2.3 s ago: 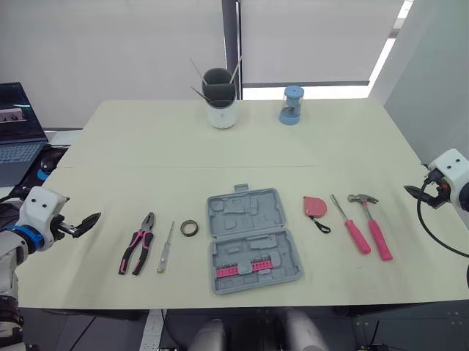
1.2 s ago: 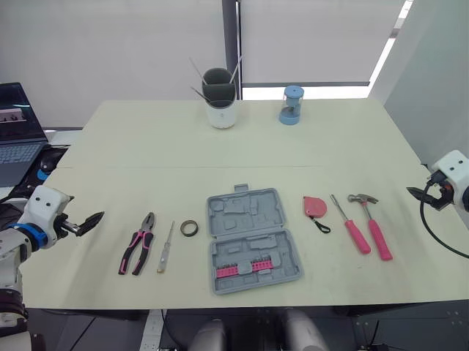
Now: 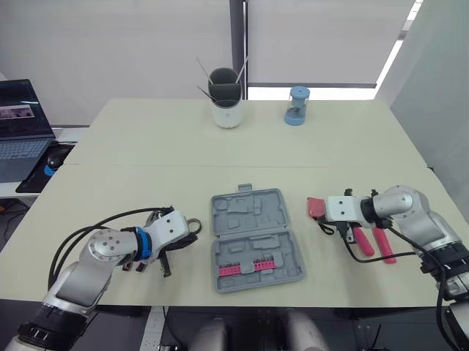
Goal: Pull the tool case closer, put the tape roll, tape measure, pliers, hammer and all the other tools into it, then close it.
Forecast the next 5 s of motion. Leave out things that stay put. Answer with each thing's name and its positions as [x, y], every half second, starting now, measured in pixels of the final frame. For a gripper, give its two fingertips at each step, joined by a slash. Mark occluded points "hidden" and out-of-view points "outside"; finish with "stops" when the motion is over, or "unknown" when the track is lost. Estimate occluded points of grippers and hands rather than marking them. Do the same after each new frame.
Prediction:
grey tool case: [256, 240] [257, 240] [259, 240] [261, 243] [263, 257] [262, 270] stops
left gripper: [198, 238]/[194, 234] [207, 237]/[203, 234] [216, 237]/[212, 233] [224, 237]/[220, 234] [227, 247]/[223, 244] [226, 259]/[222, 256] [226, 263]/[222, 260] [226, 263]/[222, 260] [224, 264]/[219, 257] [206, 253]/[199, 238] [173, 238]/[158, 219]
right gripper: [314, 219]/[317, 216] [306, 223]/[309, 220] [298, 226]/[301, 224] [293, 233]/[296, 230] [299, 251]/[302, 248] [300, 263]/[303, 260] [302, 267]/[305, 263] [302, 267]/[305, 263] [305, 266]/[307, 261] [324, 240]/[327, 230] [351, 214]/[359, 198]

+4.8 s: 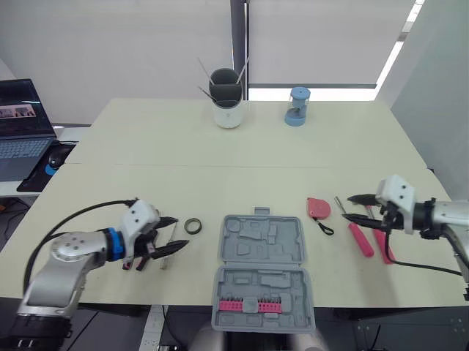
black tape roll: [191, 227] [191, 227] [191, 227] [191, 227] [191, 227] [191, 227] [191, 227] [196, 219] [207, 206] [229, 222] [234, 223]
left gripper: [190, 241]/[179, 220] [148, 233]/[128, 217] [106, 224]/[77, 213] [126, 229]/[107, 214] [163, 237]/[158, 215] [182, 235]/[182, 220] [195, 237]/[194, 223] [201, 226]/[200, 221] [211, 212]/[209, 208] [234, 227]/[232, 223] [238, 228]/[237, 223]
right gripper: [341, 215]/[347, 199] [365, 213]/[378, 196] [389, 210]/[409, 192] [338, 212]/[355, 186] [268, 214]/[280, 178] [256, 222]/[265, 185] [259, 230]/[268, 193] [262, 232]/[271, 196] [269, 235]/[278, 199] [276, 244]/[284, 208] [275, 243]/[283, 208]

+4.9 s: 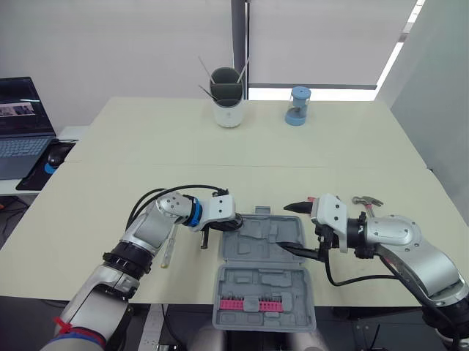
left gripper: [238, 227]/[237, 223] [239, 230]/[238, 225] [240, 231]/[238, 225] [241, 233]/[239, 220] [244, 229]/[242, 216] [247, 230]/[243, 217] [246, 228]/[243, 217] [212, 214]/[199, 189] [118, 220]/[93, 207] [96, 219]/[67, 211] [95, 216]/[65, 208]
right gripper: [276, 243]/[283, 208] [275, 243]/[282, 207] [274, 243]/[282, 207] [272, 241]/[281, 206] [272, 239]/[281, 204] [273, 238]/[281, 203] [276, 236]/[284, 202] [316, 207]/[328, 178] [378, 208]/[396, 187] [402, 217]/[424, 201] [408, 218]/[431, 204]

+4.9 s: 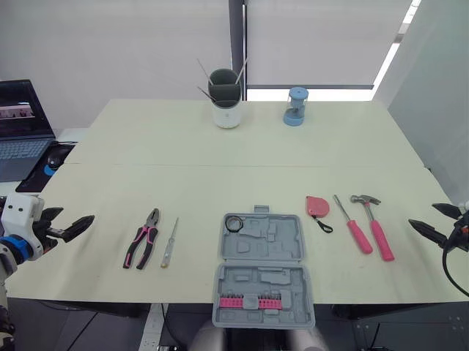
pink tape measure: [318, 208] [318, 208] [318, 208] [322, 208] [322, 208] [322, 207] [322, 207] [322, 207] [325, 223] [331, 261] [331, 272]
left gripper: [95, 216]/[64, 208] [97, 216]/[67, 208] [119, 205]/[90, 192] [232, 203]/[215, 173] [258, 219]/[248, 183] [268, 227]/[262, 188] [270, 225]/[263, 186] [271, 224]/[264, 185] [268, 242]/[263, 201] [261, 275]/[262, 230] [261, 287]/[264, 239]
right gripper: [408, 219]/[432, 205] [407, 216]/[431, 200] [372, 214]/[389, 193] [326, 233]/[338, 213] [323, 231]/[332, 220] [317, 226]/[324, 219] [313, 226]/[321, 218] [315, 223]/[320, 218] [327, 239]/[330, 236] [335, 279]/[336, 276] [333, 299]/[335, 286]

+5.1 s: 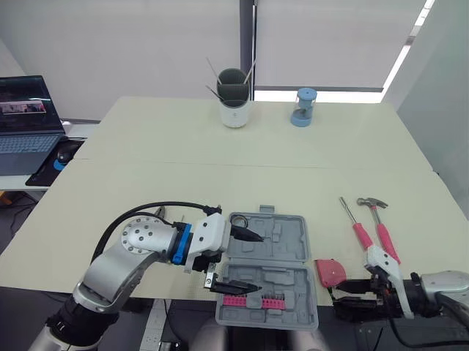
pink tape measure: [331, 273] [331, 273] [331, 273] [331, 273] [331, 273] [331, 272] [315, 252] [300, 233] [298, 233] [292, 230] [295, 229]
left gripper: [262, 288]/[265, 240] [262, 300]/[267, 250] [262, 304]/[266, 253] [262, 308]/[266, 257] [262, 310]/[266, 258] [262, 310]/[267, 257] [255, 279]/[254, 234] [248, 249]/[240, 211] [250, 254]/[244, 215] [251, 254]/[245, 215] [254, 251]/[248, 211]
right gripper: [333, 302]/[335, 287] [345, 293]/[334, 254] [341, 292]/[331, 255] [337, 291]/[327, 256] [334, 290]/[326, 257] [332, 288]/[327, 259] [315, 267]/[313, 240] [298, 245]/[300, 222] [297, 245]/[297, 221] [292, 242]/[292, 218] [289, 240]/[289, 209]

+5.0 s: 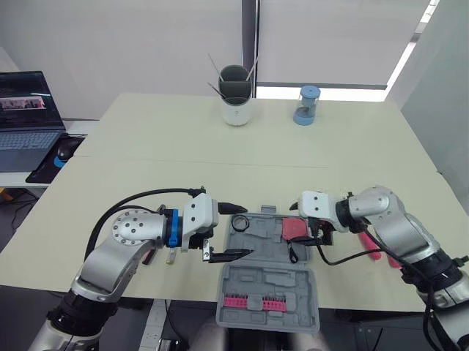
left gripper: [254, 251]/[248, 211] [255, 243]/[249, 204] [255, 241]/[249, 203] [242, 240]/[234, 205] [177, 231]/[159, 208] [113, 223]/[84, 211] [81, 225]/[47, 221] [98, 244]/[64, 237] [121, 248]/[90, 241] [158, 232]/[144, 230] [159, 232]/[144, 230]
right gripper: [289, 240]/[289, 209] [285, 222]/[288, 211] [285, 228]/[287, 218] [294, 227]/[299, 219] [339, 219]/[353, 211] [384, 212]/[407, 203] [374, 201]/[396, 187] [292, 194]/[301, 166] [257, 209]/[260, 175] [252, 201]/[259, 169] [253, 203]/[260, 171]

